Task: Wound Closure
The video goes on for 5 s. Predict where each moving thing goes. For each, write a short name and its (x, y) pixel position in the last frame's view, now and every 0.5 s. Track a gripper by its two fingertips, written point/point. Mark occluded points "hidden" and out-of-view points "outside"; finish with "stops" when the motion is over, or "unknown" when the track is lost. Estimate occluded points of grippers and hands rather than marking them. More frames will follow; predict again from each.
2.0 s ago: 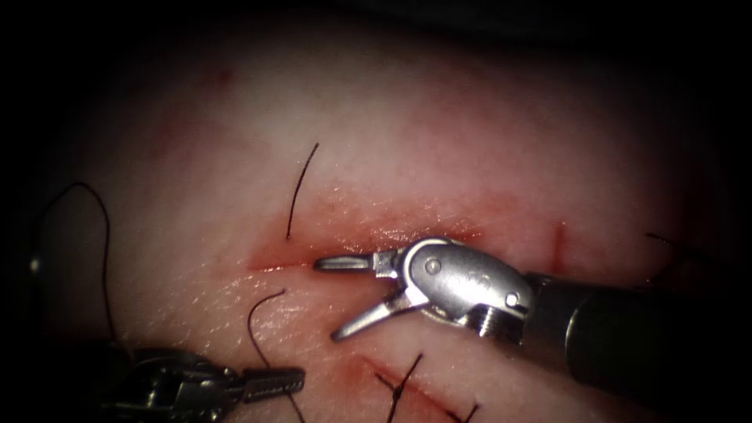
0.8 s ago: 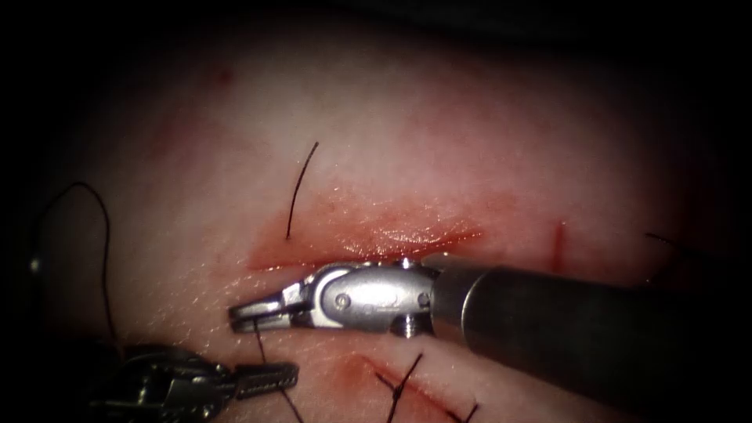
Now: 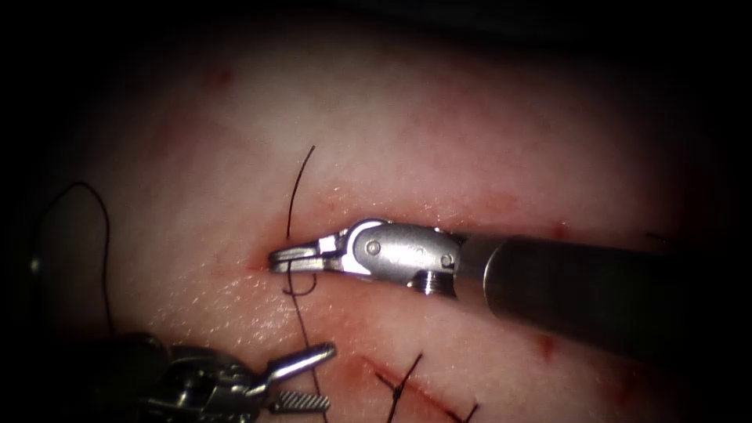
black suture thread: (294, 301) (302, 292) (304, 289) (303, 289) (264, 293) (200, 298) (190, 285) (181, 272) (172, 258) (235, 270) (259, 286)
left gripper: (335, 349)/(329, 403) (324, 355)/(319, 404) (327, 360)/(320, 401) (343, 390)/(339, 411) (281, 393)/(280, 404) (166, 374)/(167, 385) (174, 331)/(175, 343) (182, 289)/(183, 301) (190, 247)/(192, 258) (260, 268)/(260, 279) (291, 304)/(291, 316)
right gripper: (269, 256)/(271, 268) (273, 220)/(275, 230) (271, 205)/(272, 214) (270, 206)/(271, 215) (280, 229)/(287, 259) (296, 267)/(313, 331) (277, 255)/(289, 302) (258, 244)/(266, 273) (240, 233)/(243, 243) (230, 208)/(240, 241) (217, 213)/(229, 257)

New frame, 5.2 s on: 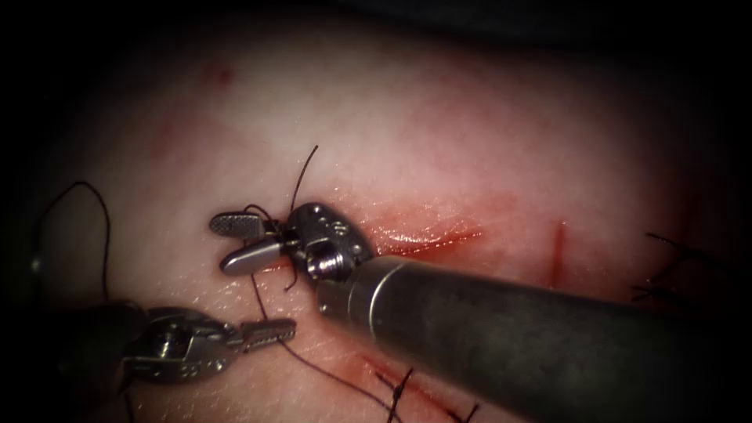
black suture thread: (257, 293) (259, 301) (249, 294) (230, 276) (237, 276) (244, 275) (256, 275) (260, 279) (271, 279) (294, 274) (304, 273)
left gripper: (294, 323)/(294, 335) (297, 327)/(297, 338) (267, 267)/(266, 280) (248, 230)/(246, 241) (253, 235)/(251, 246) (259, 240)/(257, 251) (271, 244)/(270, 254) (277, 258)/(277, 269) (288, 262)/(288, 273) (309, 254)/(309, 264) (317, 250)/(317, 261)
right gripper: (210, 223)/(222, 268) (227, 244)/(231, 294) (228, 271)/(240, 322) (231, 280)/(249, 333) (244, 268)/(258, 309) (257, 257)/(266, 285) (262, 241)/(268, 259) (251, 212)/(252, 237) (263, 198)/(258, 228) (293, 197)/(280, 226) (301, 195)/(288, 222)

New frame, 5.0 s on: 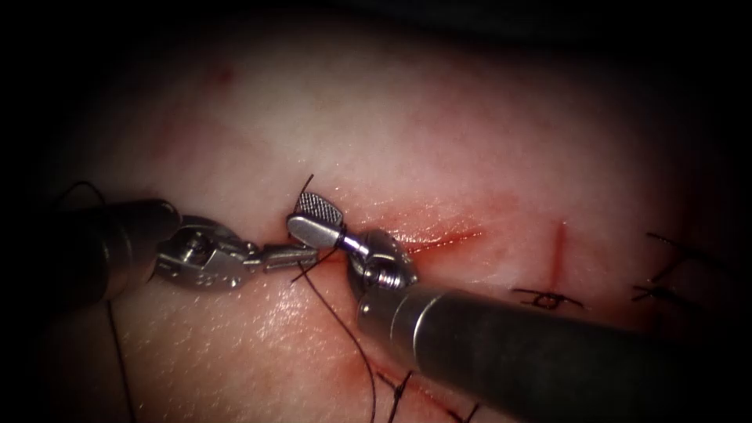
black suture thread: (304, 273) (308, 270) (310, 266) (309, 265) (306, 267) (302, 268) (286, 271) (270, 275) (269, 256) (281, 245) (288, 237)
left gripper: (317, 250)/(317, 261) (320, 244)/(320, 255) (320, 235)/(320, 246) (320, 233)/(320, 244) (317, 236)/(317, 247) (314, 239)/(314, 250) (299, 246)/(298, 257) (284, 253)/(283, 264) (279, 192)/(278, 204) (285, 132)/(284, 145) (288, 88)/(287, 100)
right gripper: (301, 195)/(288, 222) (302, 192)/(290, 210) (307, 185)/(302, 195) (310, 184)/(305, 192) (300, 185)/(291, 199) (290, 187)/(276, 206) (284, 203)/(276, 216) (278, 220)/(275, 226) (281, 264)/(277, 271) (291, 268)/(286, 276) (292, 281)/(287, 289)

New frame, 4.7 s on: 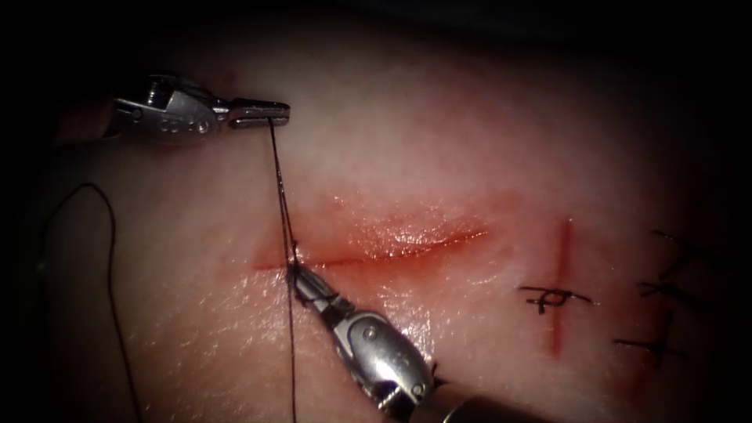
black suture thread: (287, 241) (289, 235) (288, 235) (288, 236) (289, 235) (290, 233) (284, 242) (257, 249) (236, 262) (256, 301) (270, 322)
left gripper: (289, 108)/(288, 121) (288, 74)/(287, 86) (290, 70)/(289, 82) (292, 69)/(291, 81) (300, 58)/(299, 69) (302, 49)/(301, 60) (274, 86)/(273, 99) (250, 170)/(247, 186) (236, 258)/(233, 274) (257, 313)/(254, 328) (270, 337)/(267, 352)
right gripper: (295, 266)/(290, 274) (290, 291)/(284, 300) (302, 331)/(295, 340) (313, 372)/(305, 382) (299, 384)/(292, 393) (289, 377)/(282, 385) (294, 380)/(289, 387) (320, 361)/(308, 401) (328, 327)/(311, 393) (258, 282)/(255, 314) (224, 266)/(226, 277)

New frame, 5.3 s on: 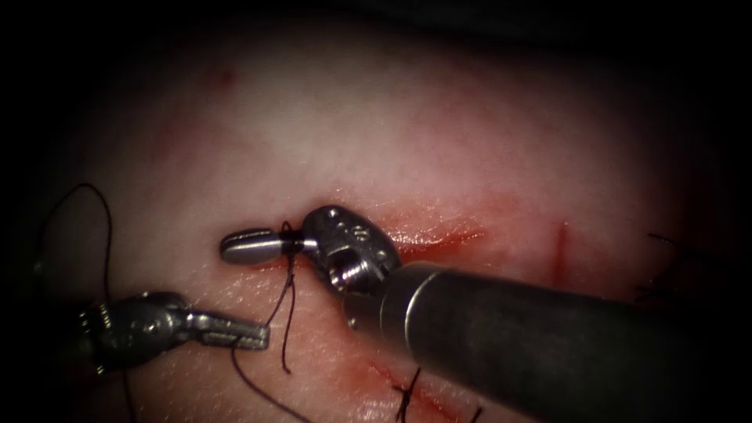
black suture thread: (269, 320) (266, 302) (261, 294) (256, 294) (258, 281) (256, 282) (256, 284) (264, 274) (264, 261) (267, 268) (270, 275)
left gripper: (269, 330)/(267, 345) (269, 300)/(266, 314) (264, 286)/(261, 298) (255, 284)/(253, 296) (254, 265)/(252, 278) (255, 267)/(253, 280) (257, 271)/(255, 284) (261, 258)/(259, 270) (257, 244)/(256, 256) (259, 240)/(258, 252) (261, 236)/(259, 247)
right gripper: (221, 243)/(222, 254) (228, 252)/(231, 262) (232, 258)/(235, 268) (230, 269)/(234, 280) (250, 301)/(255, 312) (254, 290)/(258, 301) (247, 250)/(251, 260) (242, 211)/(243, 219) (254, 220)/(255, 226) (251, 264)/(262, 282) (248, 308)/(270, 338)

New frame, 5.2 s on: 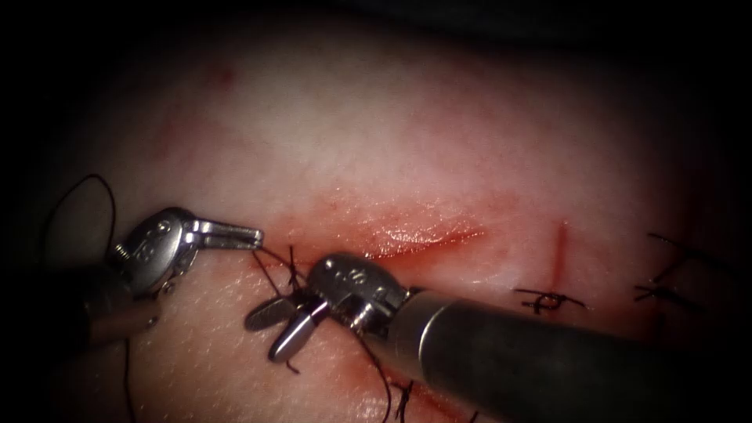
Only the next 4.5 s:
black suture thread: (271, 277) (271, 286) (271, 294) (261, 278) (274, 259) (277, 262) (273, 283) (266, 302) (232, 286) (206, 273)
left gripper: (262, 234)/(260, 246) (261, 248)/(258, 260) (260, 262)/(257, 274) (237, 235)/(235, 247) (246, 227)/(245, 239) (253, 244)/(253, 255) (259, 282)/(258, 293) (264, 313)/(263, 324) (231, 292)/(230, 305) (204, 275)/(203, 290)
right gripper: (247, 325)/(273, 361) (249, 338)/(287, 376) (251, 350)/(301, 391) (235, 327)/(290, 362) (270, 327)/(330, 346) (275, 310)/(334, 328) (253, 279)/(306, 310) (221, 237)/(255, 280) (257, 267)/(299, 314) (286, 290)/(335, 341)

